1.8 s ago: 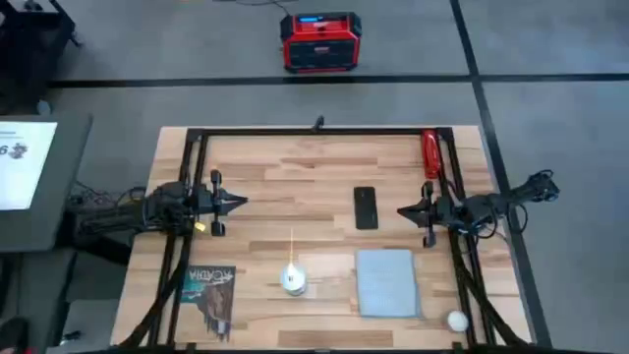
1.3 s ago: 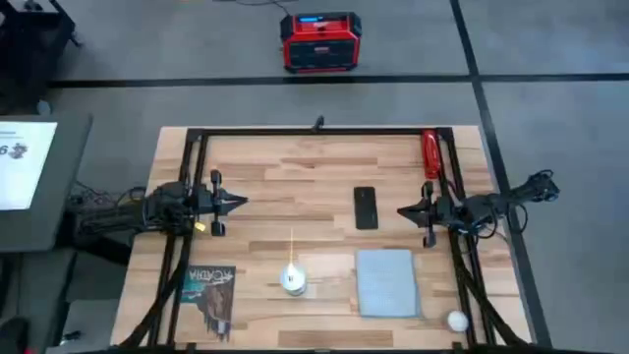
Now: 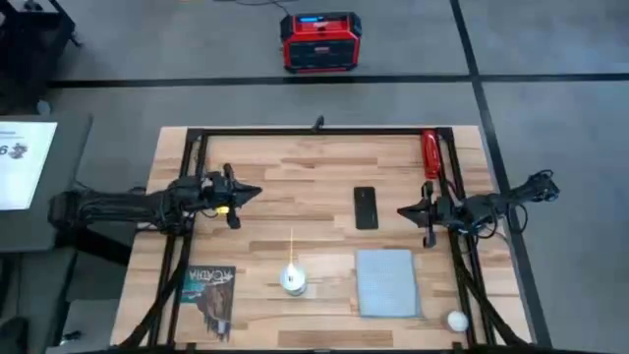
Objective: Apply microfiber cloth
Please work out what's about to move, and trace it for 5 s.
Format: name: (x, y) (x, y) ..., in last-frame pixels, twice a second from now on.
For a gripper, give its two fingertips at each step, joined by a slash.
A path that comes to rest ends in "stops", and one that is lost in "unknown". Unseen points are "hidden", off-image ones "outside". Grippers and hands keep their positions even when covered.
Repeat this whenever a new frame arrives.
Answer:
black smartphone: (366, 207) (366, 207) (366, 207) (366, 207) (366, 207) (367, 207) (368, 207) (362, 207) (354, 207) (341, 207) (328, 206)
left gripper: (262, 189)/(262, 191) (315, 185)/(315, 187) (351, 188)/(351, 190) (358, 194)/(358, 196) (362, 200)/(362, 202) (362, 204)/(362, 206) (364, 206)/(364, 207) (359, 206)/(359, 207) (351, 206)/(351, 207) (339, 205)/(339, 207) (324, 199)/(324, 201)

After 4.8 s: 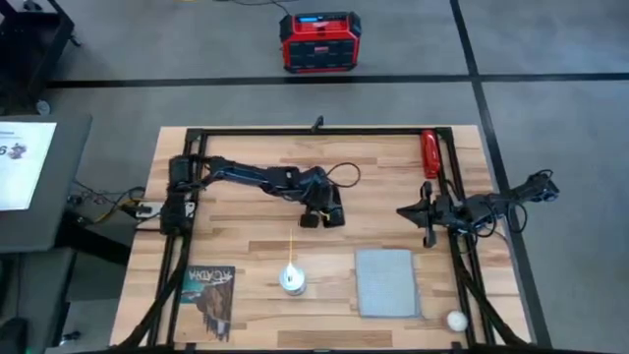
left gripper: (328, 205)/(328, 206) (318, 191)/(318, 193) (297, 187)/(297, 189) (286, 189)/(286, 191) (285, 191)/(285, 193) (286, 193)/(286, 195) (287, 195)/(287, 196) (286, 195)/(286, 197) (288, 199)/(288, 201) (300, 207)/(300, 209) (303, 209)/(303, 211)
right gripper: (396, 209)/(396, 211) (396, 209)/(396, 211) (393, 200)/(393, 202) (384, 195)/(384, 198) (377, 194)/(376, 198) (371, 194)/(368, 198) (364, 194)/(360, 199) (359, 194)/(353, 201) (354, 192)/(348, 200) (350, 196)/(345, 203) (346, 200)/(343, 205)

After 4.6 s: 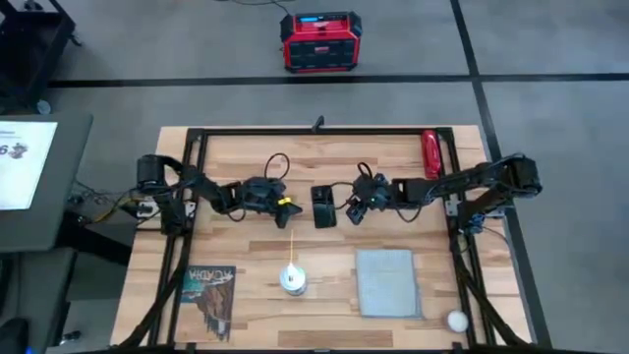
right gripper: (349, 198)/(345, 204) (345, 200)/(343, 205) (341, 203)/(341, 206) (339, 203)/(340, 206) (343, 199)/(345, 202) (337, 202)/(339, 206) (337, 202)/(340, 206) (334, 208)/(341, 210) stops

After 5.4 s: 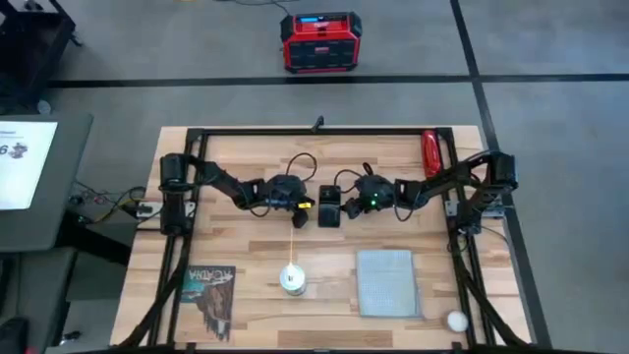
black smartphone: (329, 206) (334, 206) (352, 206) (352, 203) (350, 191) (348, 183) (346, 181) (345, 179) (345, 177) stops
left gripper: (316, 202)/(316, 204) (323, 204)/(323, 206) (341, 209)/(341, 211) (341, 209)/(341, 211) (339, 208)/(339, 210) (337, 205)/(337, 207) (336, 197)/(336, 199) (335, 190)/(335, 192) (336, 185)/(336, 187) (337, 181)/(337, 183) (340, 181)/(340, 183)
right gripper: (338, 206)/(349, 210) (338, 206)/(349, 210) (341, 205)/(349, 210) (343, 201)/(347, 205) (344, 190)/(346, 194) (343, 183)/(345, 187) (342, 181)/(343, 185) (341, 179)/(342, 183) (341, 177)/(342, 181) stops

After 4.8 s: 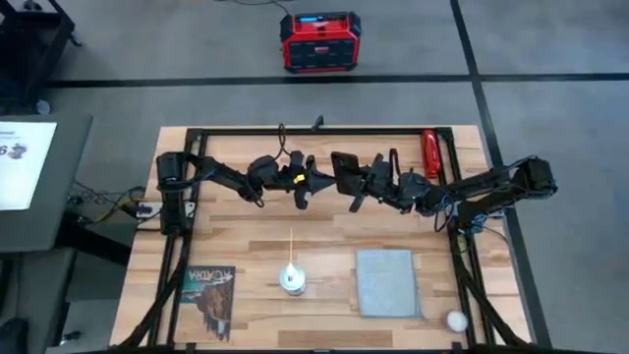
black smartphone: (347, 174) (348, 171) (349, 167) (347, 167) (342, 167) (337, 168) (342, 171) (348, 181) (336, 190) (320, 198) (314, 197)
left gripper: (338, 179)/(338, 181) (342, 183)/(342, 185) (345, 188)/(345, 190) (346, 189)/(346, 190) (345, 186)/(345, 188) (344, 184)/(344, 186) (333, 179)/(333, 181) (311, 191)/(311, 193) (301, 217)/(300, 219) (293, 244)/(292, 247) (284, 254)/(279, 261)
right gripper: (343, 175)/(344, 179) (344, 171)/(344, 174) (345, 166)/(345, 170) (342, 167)/(342, 171) (337, 172)/(337, 175) (331, 176)/(332, 180) (334, 179)/(335, 183) (341, 190)/(342, 194) (330, 199)/(331, 203) (313, 206)/(314, 210) (307, 205)/(308, 209)

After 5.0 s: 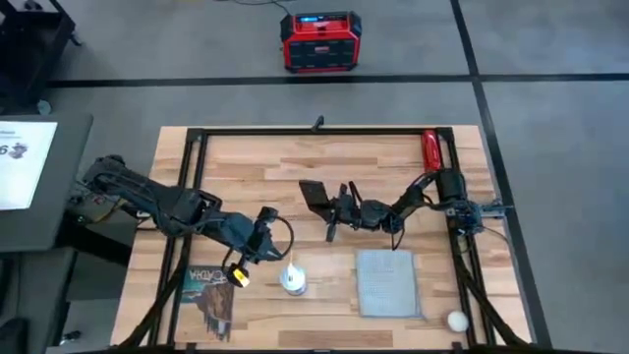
black smartphone: (314, 197) (305, 201) (303, 199) stops
left gripper: (284, 254)/(279, 261) (289, 255)/(280, 268) (291, 256)/(279, 271) (295, 258)/(282, 274) (299, 261)/(284, 278) (301, 262)/(285, 279) (301, 263)/(285, 280) (301, 267)/(285, 283) stops
right gripper: (308, 205)/(309, 208) (300, 208)/(301, 212) (296, 207)/(297, 211) stops

